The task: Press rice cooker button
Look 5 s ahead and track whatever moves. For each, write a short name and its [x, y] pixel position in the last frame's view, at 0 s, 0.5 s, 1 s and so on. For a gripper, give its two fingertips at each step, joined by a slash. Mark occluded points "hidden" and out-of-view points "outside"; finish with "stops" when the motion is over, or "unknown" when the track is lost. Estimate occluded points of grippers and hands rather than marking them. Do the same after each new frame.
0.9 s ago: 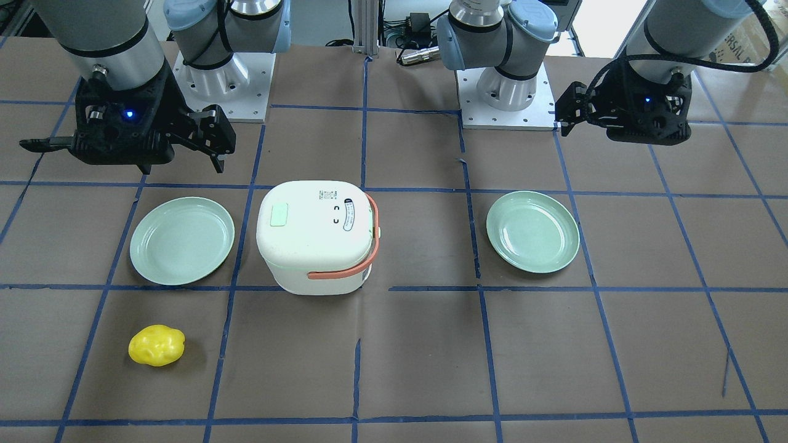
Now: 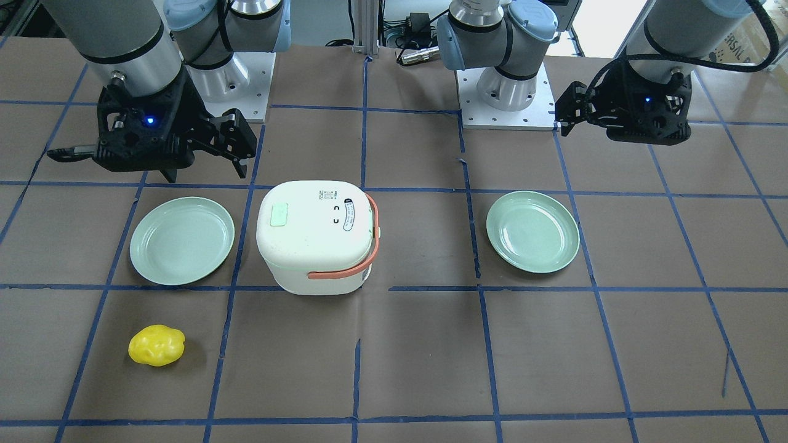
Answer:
white rice cooker lid: [315, 225] [315, 225] [315, 225] [315, 225] [315, 225] [315, 224] [314, 223] [333, 210] [359, 193] stops
robot's right gripper: [240, 175]/[176, 178] [273, 205]/[231, 206] [282, 216]/[282, 216] [283, 219]/[283, 219] [273, 220]/[273, 220] [274, 220]/[274, 220] [275, 219]/[274, 219] [265, 205]/[252, 205] [238, 195]/[176, 194] [216, 178]/[149, 180] [219, 168]/[154, 169]

